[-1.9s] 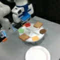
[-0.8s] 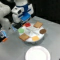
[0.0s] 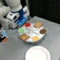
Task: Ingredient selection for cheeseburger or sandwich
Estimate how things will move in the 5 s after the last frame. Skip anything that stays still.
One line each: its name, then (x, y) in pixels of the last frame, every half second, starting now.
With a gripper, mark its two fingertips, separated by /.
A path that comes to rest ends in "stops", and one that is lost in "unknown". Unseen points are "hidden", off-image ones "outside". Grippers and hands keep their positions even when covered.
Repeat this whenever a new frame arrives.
gripper: (19, 27)/(25, 22) (17, 29)/(23, 23) (14, 33)/(20, 26) (14, 36)/(19, 29) (15, 39)/(19, 31) (17, 40)/(20, 32) (18, 41)/(21, 33) (19, 41)/(22, 34) (20, 42)/(22, 34) (20, 41)/(23, 34) (21, 41)/(23, 34)

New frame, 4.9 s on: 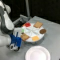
bread slice: (24, 37) (24, 37) (24, 37) (24, 37) (24, 37) (24, 37) (25, 37) (24, 36) (24, 36) (24, 35) (30, 35)
gripper: (21, 41)/(23, 34) (22, 41)/(24, 34) (22, 41)/(24, 33) (23, 41)/(24, 33) (23, 41)/(24, 33) (23, 40)/(24, 34) (23, 37)/(24, 36) (23, 37)/(24, 36) (23, 37)/(23, 36) (23, 36)/(23, 35) (29, 35)/(29, 34)

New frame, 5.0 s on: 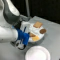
bread slice: (30, 35) (31, 41) (33, 45) (35, 47) (36, 49) (38, 52) (38, 53) (38, 54) (38, 54) (39, 55) (40, 55)
gripper: (29, 35)/(29, 34) (29, 41)/(29, 40) (32, 45)/(32, 44) (34, 46)/(35, 45) (36, 49)/(36, 48) (37, 52)/(38, 51) (37, 54)/(37, 53) (37, 54)/(37, 53) (37, 55)/(38, 54) (38, 56)/(39, 55) (37, 58)/(40, 53)

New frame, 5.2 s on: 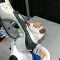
gripper: (37, 59)/(40, 52) outside/(39, 51) (34, 57)/(39, 48) (32, 50)/(37, 41) (32, 42)/(38, 35) (32, 40)/(38, 33) (28, 34)/(33, 28) (29, 28)/(34, 24) (31, 31)/(36, 26) (31, 32)/(35, 27) (30, 33)/(34, 28)

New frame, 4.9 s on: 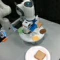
bread slice: (38, 25) (38, 25) (38, 25) (38, 25) (38, 25) (38, 25) (37, 24) (36, 24) (35, 24) hidden hidden
green lettuce leaf: (21, 31) (21, 31) (21, 31) (21, 31) (21, 31) (21, 31) (21, 32) (21, 33) (21, 34) (23, 36) (23, 37)
red tomato slice: hidden hidden hidden hidden hidden hidden hidden hidden (24, 27) (22, 29) (22, 30)
brown burger patty: (43, 31) (43, 31) (43, 31) (43, 31) (43, 31) (43, 31) (43, 30) (42, 29) (42, 28) (40, 26) (39, 26)
yellow cheese slice: (36, 38) (36, 38) (36, 38) (36, 38) (36, 38) (36, 38) (37, 38) (38, 37) (40, 36) (41, 34) (42, 33)
gripper: (30, 32)/(35, 28) (29, 33)/(34, 28) (30, 33)/(34, 28) (29, 33)/(34, 29) (29, 33)/(34, 29) (30, 33)/(33, 29) (30, 34)/(33, 29) (31, 34)/(33, 29) (31, 34)/(32, 29) (31, 35)/(31, 29) (32, 35)/(31, 30)

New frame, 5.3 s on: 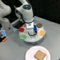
green lettuce leaf: (23, 37) (24, 38) (24, 38) stops
red tomato slice: (22, 30) (21, 31) (21, 31) (21, 31) (21, 31) (21, 31) hidden hidden hidden hidden hidden
brown burger patty: (39, 26) (38, 25) (38, 25) stops
yellow cheese slice: (42, 33) (42, 32) (42, 32) stops
gripper: (32, 35)/(31, 30) (32, 35)/(31, 30) (32, 35)/(30, 30) (32, 34)/(30, 29) (32, 34)/(30, 29) (31, 32)/(29, 27) (29, 30)/(29, 25) (26, 32)/(26, 25) (22, 34)/(25, 27) (21, 35)/(24, 27) (21, 36)/(24, 28)

